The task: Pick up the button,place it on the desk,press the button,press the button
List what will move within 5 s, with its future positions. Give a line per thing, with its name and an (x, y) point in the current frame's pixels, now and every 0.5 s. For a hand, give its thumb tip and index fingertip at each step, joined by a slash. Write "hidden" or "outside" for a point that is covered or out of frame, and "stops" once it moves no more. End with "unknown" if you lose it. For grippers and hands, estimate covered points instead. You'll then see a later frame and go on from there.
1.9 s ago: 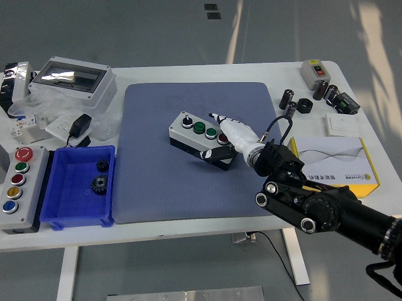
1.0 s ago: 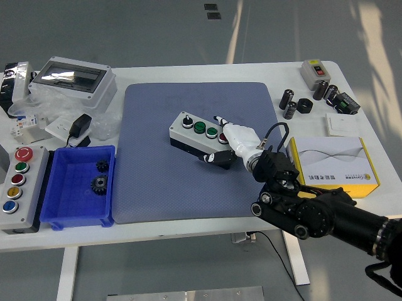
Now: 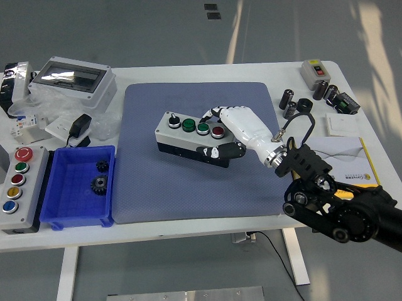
grey four-button control box: (194, 139) (180, 166) (196, 168) (200, 167) stops
white and black robot hand: (197, 150)/(200, 122) (187, 180)/(184, 149) (200, 181)/(198, 152) (205, 179)/(202, 152) (213, 163)/(203, 136) (240, 148)/(228, 122) (248, 147)/(235, 123) (241, 162)/(226, 142) (240, 163)/(226, 151) (237, 165)/(224, 155) (237, 160)/(223, 152)

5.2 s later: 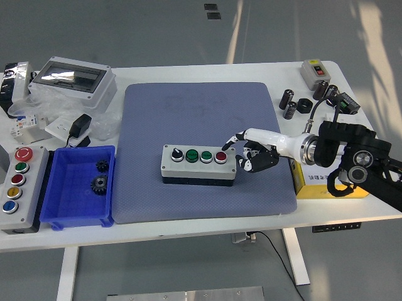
white and black robot hand: (237, 157)/(223, 149) (237, 162)/(225, 156) (236, 154)/(224, 148) (254, 117)/(243, 105) (300, 102)/(305, 75) (322, 101)/(325, 76) (326, 96)/(332, 73) (314, 94)/(321, 79) (307, 96)/(314, 81) (308, 96)/(312, 77) (313, 89)/(314, 72)

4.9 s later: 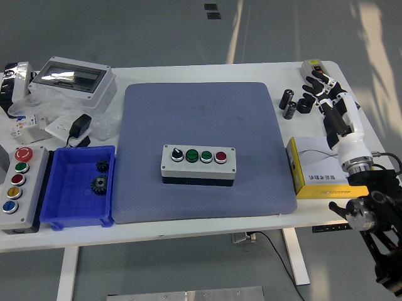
grey four-button control box: (199, 166) (199, 166) (199, 166) (210, 139) (209, 134) stops
white and black robot hand: (312, 90)/(313, 72) (316, 89)/(317, 73) (319, 90)/(321, 74) (319, 93)/(322, 77) (304, 93)/(311, 80) (252, 100)/(266, 86) (215, 124)/(231, 85) (198, 136)/(214, 89) (196, 143)/(212, 101) (199, 149)/(215, 107) (204, 150)/(217, 111)
human hand on the left: outside (44, 16)/(46, 28) (148, 106)/(133, 119) (205, 121)/(185, 127) (131, 38)/(126, 50) outside outside outside outside outside outside
human hand on the right: outside outside outside outside (180, 14)/(184, 19) (121, 19)/(130, 26) outside outside outside outside outside

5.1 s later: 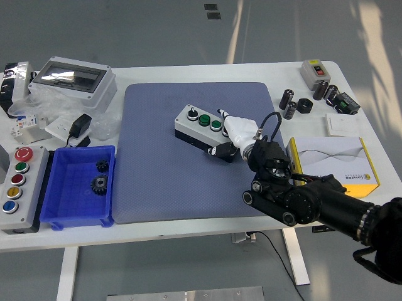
grey four-button control box: (210, 133) (207, 130) (186, 154) (191, 167) (198, 165) (201, 162) (201, 161) (205, 161) stops
white and black robot hand: (205, 150)/(218, 111) (205, 148)/(215, 112) (194, 173)/(192, 132) (199, 184)/(194, 145) (205, 181)/(200, 143) (209, 178)/(201, 141) (211, 174)/(200, 138) (214, 176)/(203, 140) (215, 173)/(203, 135) (215, 164)/(204, 128) (235, 153)/(224, 118)

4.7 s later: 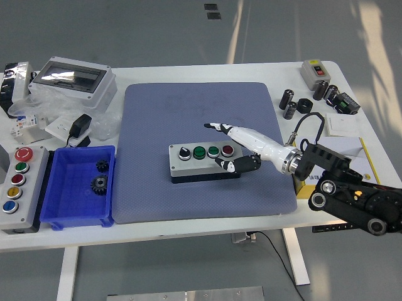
white and black robot hand: (215, 159)/(204, 125) (249, 149)/(238, 114) (249, 160)/(237, 135) (243, 156)/(229, 142) (241, 159)/(228, 145) (237, 158)/(225, 146) (243, 138)/(228, 125) (289, 102)/(289, 69) (320, 85)/(329, 68) (329, 88)/(330, 66) (361, 71)/(361, 56)

